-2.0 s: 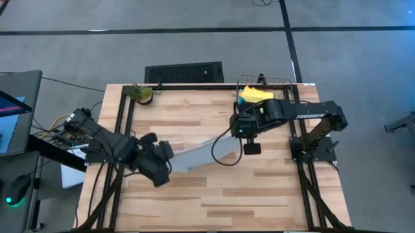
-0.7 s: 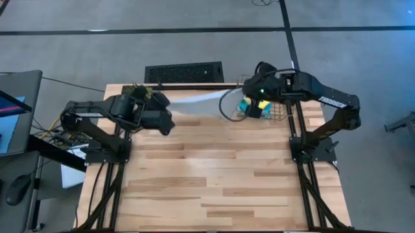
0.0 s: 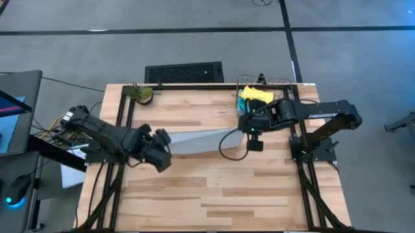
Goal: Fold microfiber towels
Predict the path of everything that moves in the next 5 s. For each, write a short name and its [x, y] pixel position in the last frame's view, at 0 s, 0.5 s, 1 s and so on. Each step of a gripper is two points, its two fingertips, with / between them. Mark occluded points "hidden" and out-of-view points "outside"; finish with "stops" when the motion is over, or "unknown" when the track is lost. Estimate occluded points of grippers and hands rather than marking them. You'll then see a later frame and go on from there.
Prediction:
light gray microfiber towel: [203, 141] [200, 150] [201, 153] [201, 149] stops
robot's left gripper: [162, 146]/[162, 146] [170, 171]/[170, 171] [169, 179]/[169, 179] [165, 152]/[165, 152] [167, 146]/[167, 146] [167, 144]/[167, 144] [165, 138]/[169, 142] [168, 165]/[169, 171] [164, 164]/[165, 169] stops
robot's right gripper: [245, 127]/[245, 126] [246, 149]/[246, 149] [244, 158]/[244, 158] [236, 132]/[236, 132] [237, 131]/[237, 130] [235, 131]/[236, 129] [234, 129]/[237, 124] [234, 137]/[236, 129] [234, 143]/[235, 134] stops

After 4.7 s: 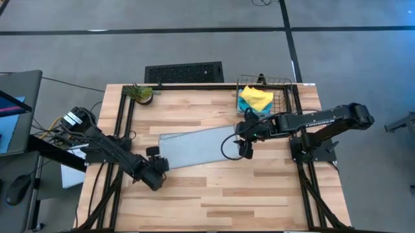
light gray microfiber towel: [199, 148] [198, 148] [198, 149] [200, 148] [207, 147] [213, 146] [218, 146] stops
robot's left gripper: [164, 163]/[164, 169] [164, 164]/[165, 169] [163, 167]/[163, 167] [172, 157]/[172, 157] [195, 142]/[195, 142] [207, 138]/[207, 138] [226, 135]/[226, 135] [226, 147]/[226, 147] [228, 145]/[227, 148] [207, 155]/[207, 161] [201, 159]/[201, 165]
robot's right gripper: [234, 142]/[235, 134] [233, 142]/[235, 134] [233, 142]/[235, 134] [234, 142]/[236, 134] [242, 139]/[244, 131] [248, 148]/[249, 140] [251, 149]/[252, 141] [255, 147]/[256, 139] [255, 147]/[256, 139] [250, 151]/[250, 142] [235, 151]/[234, 143]

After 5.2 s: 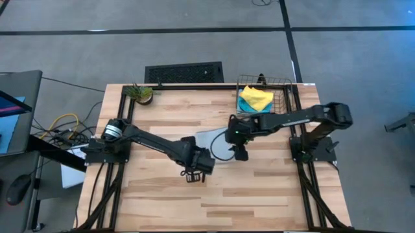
light gray microfiber towel: [220, 146] [220, 146] [220, 146] [219, 146] [224, 139] [226, 140] [226, 140] [230, 142] [230, 142] [230, 139] [229, 138]
robot's left gripper: [194, 157]/[195, 163] [185, 158]/[187, 164] stops
robot's right gripper: [229, 150]/[228, 143] [216, 147]/[215, 140] [218, 149]/[217, 142] [218, 144]/[218, 143] [221, 135]/[221, 135] [223, 139]/[222, 139] [223, 141]/[222, 135] [226, 142]/[225, 132] [227, 143]/[227, 134] [228, 143]/[227, 136] [226, 138]/[226, 138]

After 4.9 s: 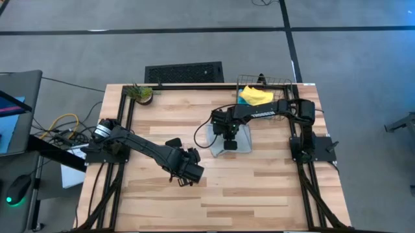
light gray microfiber towel: [229, 138] [229, 135] [231, 128] [236, 113] [244, 101] [254, 95] stops
robot's left gripper: [182, 158]/[184, 164] [182, 158]/[184, 164] [182, 158]/[184, 164] [182, 158]/[184, 164] [182, 158]/[184, 164] [183, 154]/[185, 160] [184, 151]/[186, 157] [184, 150]/[186, 156] [179, 142]/[181, 148] [174, 128]/[174, 128] [175, 129]/[175, 129]
robot's right gripper: [227, 139]/[227, 138] [227, 133]/[227, 133] [228, 128]/[228, 128] [231, 116]/[231, 115] [246, 89]/[246, 88] [253, 87]/[253, 87] [254, 94]/[255, 91] [253, 94]/[255, 84] [256, 96]/[260, 86] [271, 100]/[271, 99] [274, 119]/[274, 119]

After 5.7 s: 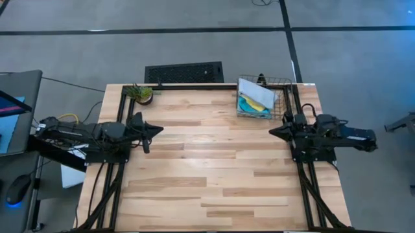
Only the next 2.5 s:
robot's right gripper: [270, 131]/[270, 131] [262, 135]/[262, 134] [260, 137]/[260, 136] stops

